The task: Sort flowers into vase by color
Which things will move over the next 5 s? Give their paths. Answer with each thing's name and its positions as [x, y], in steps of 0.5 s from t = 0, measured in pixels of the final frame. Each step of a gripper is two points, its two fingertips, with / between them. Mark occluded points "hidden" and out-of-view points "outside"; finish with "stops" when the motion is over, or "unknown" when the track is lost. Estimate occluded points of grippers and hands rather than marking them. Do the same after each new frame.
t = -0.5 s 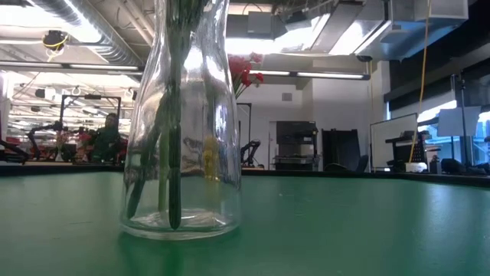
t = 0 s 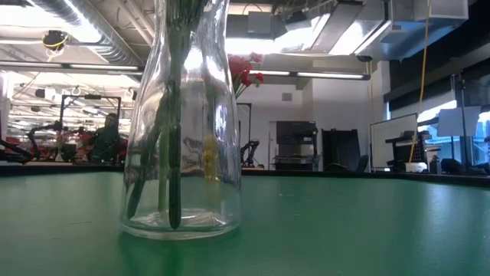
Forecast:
clear glass vase with flowers: [185, 129] [184, 128] [183, 128] [168, 131] [158, 133] stops
robot's left gripper: outside outside outside outside outside outside outside outside [138, 9]/[137, 6] [129, 36]/[128, 33] [131, 53]/[130, 50]
robot's right gripper: outside outside outside outside outside outside outside outside/[355, 8] [379, 27]/[377, 32] [380, 65]/[378, 67] [376, 82]/[375, 82]

